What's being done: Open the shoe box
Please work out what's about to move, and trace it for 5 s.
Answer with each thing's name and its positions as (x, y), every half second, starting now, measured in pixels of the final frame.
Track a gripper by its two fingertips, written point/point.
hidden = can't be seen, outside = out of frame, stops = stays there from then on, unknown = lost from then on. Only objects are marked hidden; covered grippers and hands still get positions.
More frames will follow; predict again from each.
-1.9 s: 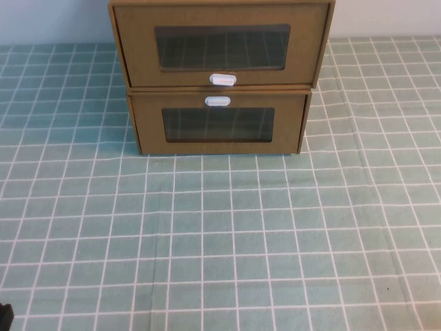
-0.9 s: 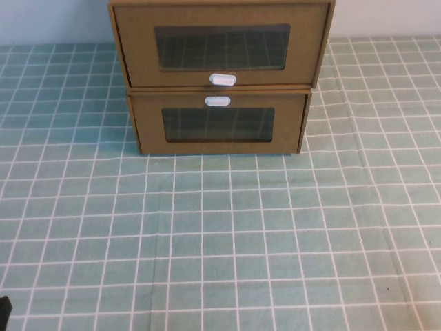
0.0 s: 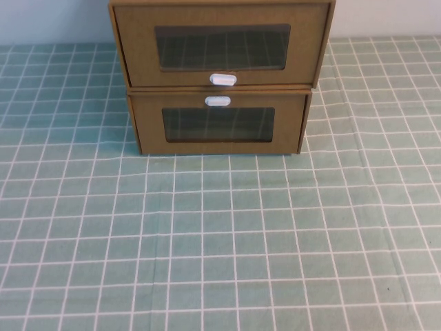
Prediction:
brown cardboard shoe box drawer: (222, 46) (222, 46) (222, 46) (222, 46) (222, 46) (225, 53) (226, 54) (226, 54) (227, 54) (227, 58) (226, 70)
right gripper: outside outside outside outside (338, 79)/(318, 119) (261, 94)/(250, 131) (233, 87)/(227, 113) (227, 82)/(224, 100) (225, 82)/(224, 95) (227, 96)/(225, 105) (229, 123)/(226, 132)

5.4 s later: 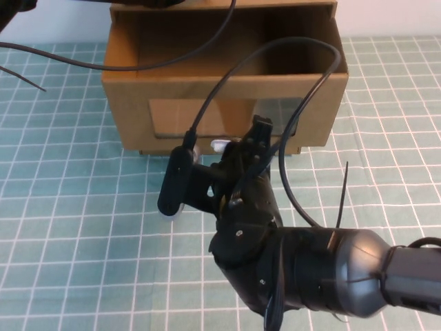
left gripper: outside outside outside outside outside outside outside (4, 281)/(14, 283) (14, 295)/(24, 297) (21, 304)/(30, 307) (21, 304)/(30, 307)
right gripper: (230, 144)/(227, 153) (206, 124)/(192, 163) outside outside outside outside outside outside outside outside outside

